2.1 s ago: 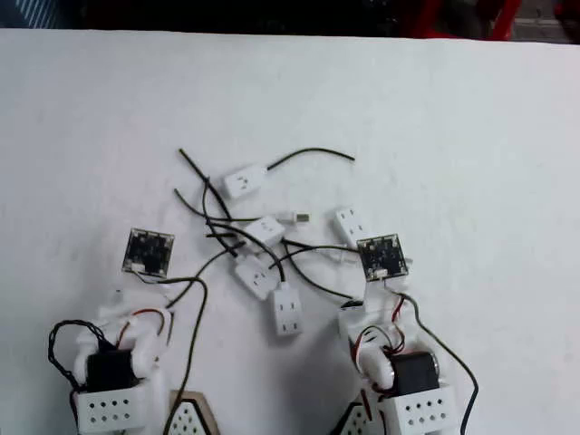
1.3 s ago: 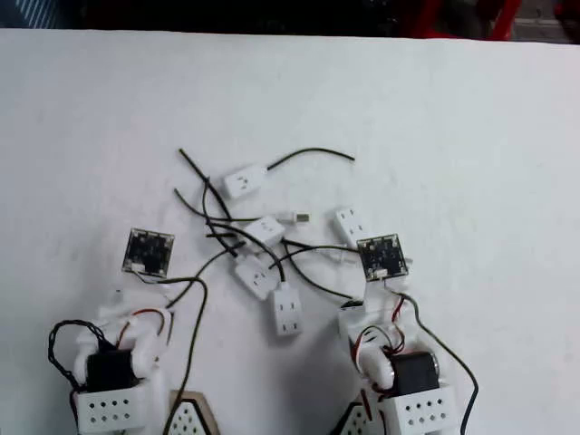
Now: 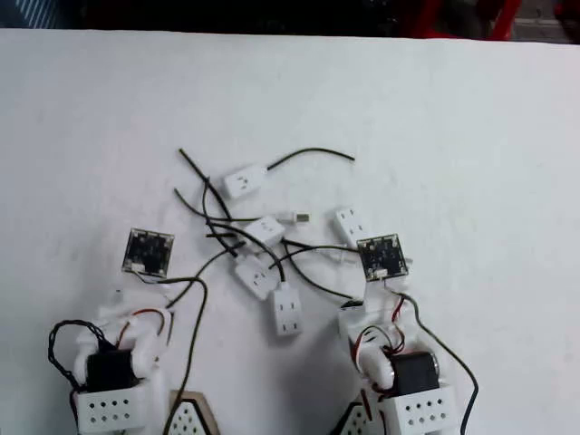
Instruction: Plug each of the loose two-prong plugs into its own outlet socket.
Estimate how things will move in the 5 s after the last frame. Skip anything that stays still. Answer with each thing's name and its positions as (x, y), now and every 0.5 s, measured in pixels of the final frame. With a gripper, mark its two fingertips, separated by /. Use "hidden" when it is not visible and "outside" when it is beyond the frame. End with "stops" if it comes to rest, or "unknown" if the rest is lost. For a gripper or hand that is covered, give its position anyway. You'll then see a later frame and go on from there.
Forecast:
white outlet socket with black cord: (264, 233) (264, 233) (264, 233) (264, 233) (264, 233) (265, 231) (264, 230) (257, 233) (251, 237) stops
left gripper: (145, 295)/(154, 295) (142, 277)/(151, 279) (146, 278)/(155, 280) stops
right gripper: (342, 306)/(355, 304) (349, 299)/(361, 296) (350, 275)/(361, 268) (316, 244)/(323, 227) (281, 229)/(281, 203) (278, 227)/(278, 203) (280, 228)/(280, 205) (283, 231)/(283, 209) (286, 234)/(286, 214) (286, 227)/(289, 210) (286, 220)/(291, 206)

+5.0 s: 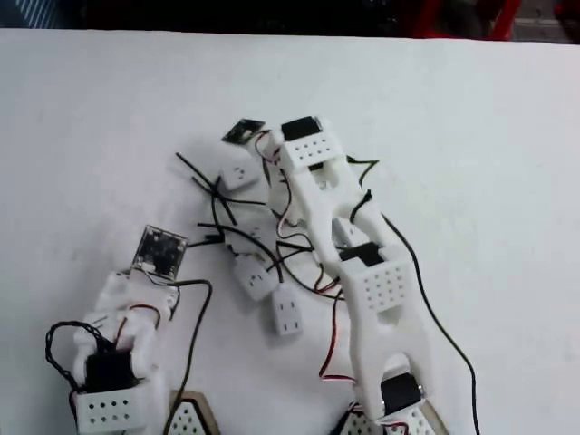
white two-prong plug with black cord: (290, 215) (290, 217) (294, 177) (303, 177) (274, 210) (249, 241) (278, 228) (308, 215) (361, 188) (387, 180) (398, 179)
left gripper: (148, 282)/(157, 285) (148, 282)/(157, 285) (148, 282)/(157, 285) (147, 258)/(167, 260) (158, 226)/(185, 228) (171, 202)/(203, 206) (186, 221)/(218, 228) (200, 239)/(232, 251) (231, 266)/(261, 288) (272, 290)/(293, 317) (288, 296)/(302, 320)
right gripper: (286, 220)/(291, 206) (286, 223)/(291, 209) (286, 182)/(295, 169) (295, 182)/(307, 171) (265, 216)/(278, 204) (238, 245)/(253, 233) (267, 225)/(285, 217) (295, 205)/(316, 201) (351, 176)/(369, 179) (378, 167)/(396, 173) (390, 166)/(406, 173)

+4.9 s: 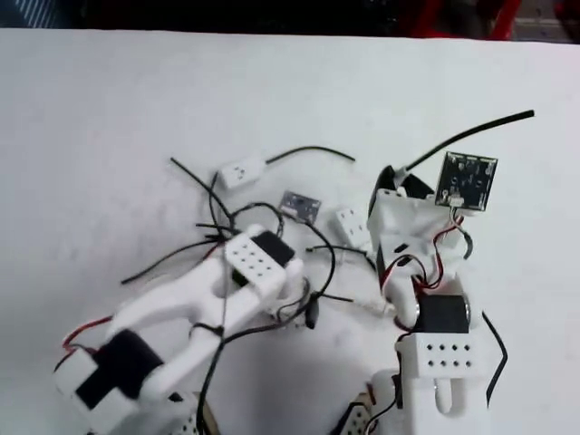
white two-prong plug with black cord: (398, 179) (398, 179) (398, 179) (319, 220) (245, 255) (200, 268) (195, 259) (200, 252) (203, 252) (212, 252) (213, 259)
white outlet socket with black cord: (285, 308) hidden hidden hidden (214, 264) (214, 264) hidden hidden hidden hidden hidden
white outlet socket with black cord: (242, 174) (241, 169) (237, 155) stops
left gripper: (297, 302)/(312, 329) (251, 273)/(262, 286) (215, 247)/(229, 268) (157, 252)/(178, 265) (112, 260)/(139, 265) (116, 272)/(144, 273) stops
right gripper: (390, 166)/(406, 173) (390, 166)/(406, 173) (390, 166)/(406, 173) (308, 211)/(327, 210) (232, 251)/(252, 244) (187, 269)/(205, 261) (182, 261)/(201, 253) (187, 253)/(206, 245) (191, 252)/(210, 245) (200, 251)/(218, 246) (202, 259)/(220, 252)

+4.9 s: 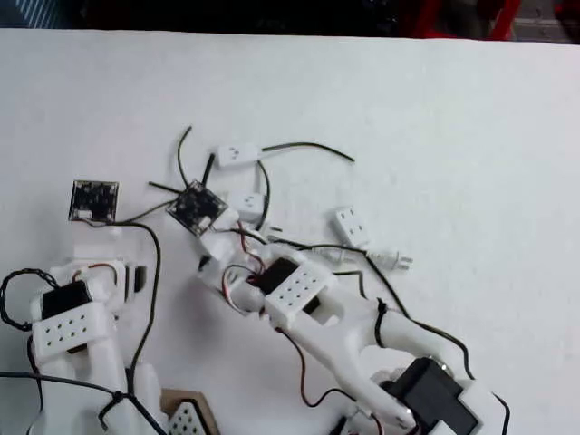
white two-prong plug with black cord: (213, 258) (215, 260) (217, 262) (218, 264) (223, 268) hidden hidden (284, 188) (317, 177) (358, 163) (374, 157)
right gripper: (201, 259)/(219, 252) (203, 259)/(221, 254) (204, 260)/(223, 255) (205, 261)/(224, 257) (211, 266)/(230, 261) (212, 267)/(229, 260) (216, 269)/(231, 260) (260, 202)/(278, 196) (307, 177)/(326, 172) (351, 165)/(370, 161) (372, 186)/(386, 177)

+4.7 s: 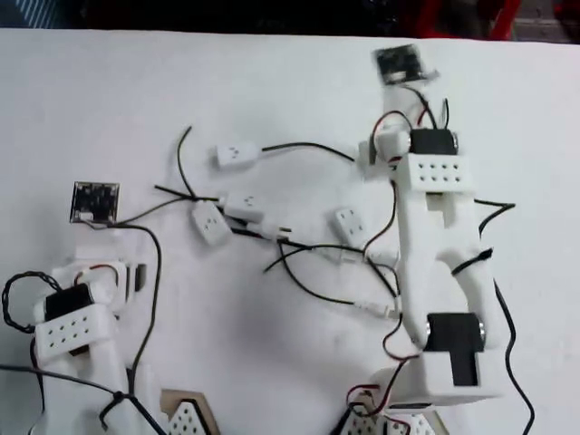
white two-prong plug with black cord: (390, 261) (390, 261) (390, 261) (386, 262) (365, 249) (328, 254) (313, 256) (311, 252) (295, 232) (246, 230) (241, 241)
left gripper: (117, 273)/(145, 275) (117, 273)/(145, 275) (117, 273)/(145, 275) (117, 273)/(145, 275) (117, 273)/(145, 275) (117, 273)/(145, 275) (117, 273)/(145, 275) (117, 273)/(145, 275) (117, 270)/(147, 272) (118, 258)/(155, 258) (152, 204)/(198, 194)
right gripper: (369, 160)/(388, 157) (373, 203)/(384, 190) (378, 245)/(381, 223) (378, 266)/(382, 252) (359, 254)/(365, 240) (322, 258)/(330, 246) (307, 260)/(315, 248) (304, 255)/(314, 244) (286, 235)/(300, 226) (236, 234)/(253, 226) (230, 245)/(252, 234)

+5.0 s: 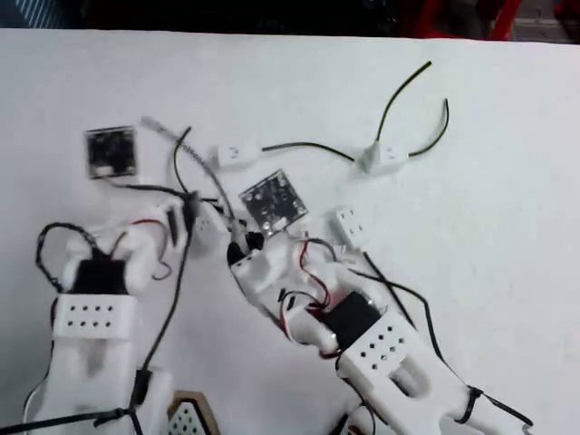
white two-prong plug with black cord: (241, 241) (264, 225) (287, 208) (304, 200) (307, 198) (307, 199) (307, 200) (307, 200) (307, 200) (307, 200) (316, 197)
white outlet socket with black cord: (208, 224) hidden hidden hidden (187, 227) (181, 227) (173, 227) (169, 227) (169, 227) hidden hidden
white outlet socket with black cord: (243, 207) (243, 207) (243, 207) (243, 207) (243, 207) (243, 207) (243, 207) (243, 207) (243, 207) (242, 204) (255, 208)
left gripper: (152, 204)/(198, 194) (163, 211)/(214, 205) (174, 218)/(230, 217) (173, 212)/(226, 216) (135, 220)/(184, 227) (121, 220)/(169, 227) (114, 215)/(163, 224) (121, 214)/(167, 228) (148, 216)/(186, 242) (162, 213)/(179, 230) (200, 235)/(212, 250)
right gripper: (230, 245)/(252, 234) (253, 223)/(275, 218) (275, 201)/(297, 202) (292, 190)/(313, 193) (295, 188)/(316, 192) (295, 189)/(316, 193) (295, 191)/(316, 193) (295, 191)/(316, 194) (295, 191)/(316, 194) (295, 191)/(316, 194) (304, 188)/(325, 191)

